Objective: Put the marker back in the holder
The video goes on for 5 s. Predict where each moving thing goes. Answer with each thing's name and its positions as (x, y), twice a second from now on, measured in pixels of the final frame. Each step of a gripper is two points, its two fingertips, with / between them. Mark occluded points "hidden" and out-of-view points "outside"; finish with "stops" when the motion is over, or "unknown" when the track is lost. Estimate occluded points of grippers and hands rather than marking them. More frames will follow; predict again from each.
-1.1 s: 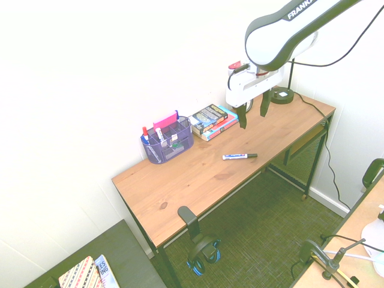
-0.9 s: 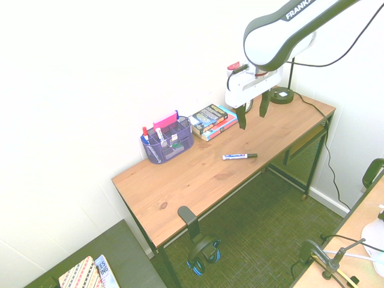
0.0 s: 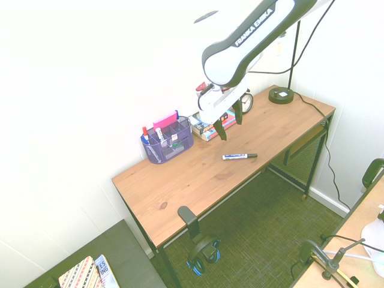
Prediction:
white marker with black cap: (239, 157) (239, 157) (239, 157) (239, 157) (239, 157) (239, 157) (239, 156) (235, 148) (210, 124) (192, 112) (187, 111)
robot gripper: (224, 140)/(239, 124) (228, 152)/(239, 137) (231, 159)/(241, 144) (232, 163)/(240, 148) (232, 162)/(239, 150) (233, 160)/(238, 153) (233, 156)/(236, 153) (229, 148)/(232, 145) (203, 119)/(207, 117) (187, 106)/(191, 104) (182, 106)/(187, 104)

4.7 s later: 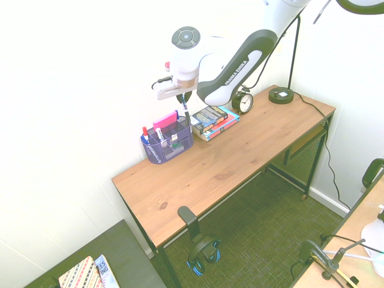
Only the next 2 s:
white marker with black cap: (185, 109) (186, 112) (183, 112) (182, 116) (185, 118)
robot gripper: (181, 103)/(186, 101) (182, 106)/(187, 104) (178, 104)/(183, 102) (177, 110)/(183, 108) (177, 110)/(190, 104)

